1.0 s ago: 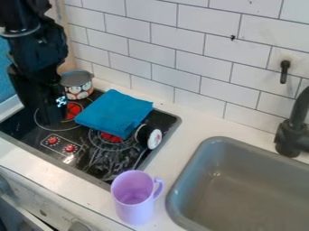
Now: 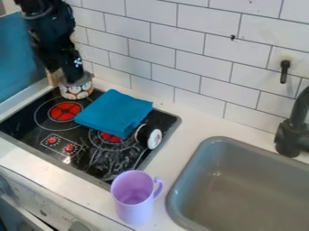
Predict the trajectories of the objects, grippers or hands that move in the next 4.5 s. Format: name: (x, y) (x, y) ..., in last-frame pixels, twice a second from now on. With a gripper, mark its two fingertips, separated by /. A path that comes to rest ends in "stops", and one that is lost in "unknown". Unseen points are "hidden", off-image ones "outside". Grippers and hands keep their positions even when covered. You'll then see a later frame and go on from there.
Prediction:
small patterned tin can: (76, 85) (76, 85) (76, 85) (76, 85) (76, 85) (74, 85) (72, 86) (61, 91) (42, 100) (28, 106)
black robot gripper: (51, 72)/(74, 81) (54, 67)/(77, 75) (70, 62)/(92, 71) (74, 60)/(95, 68) (74, 62)/(96, 70) (71, 70)/(94, 79) (69, 78)/(92, 87) (52, 89)/(76, 100) (26, 104)/(50, 116) (6, 115)/(30, 128)

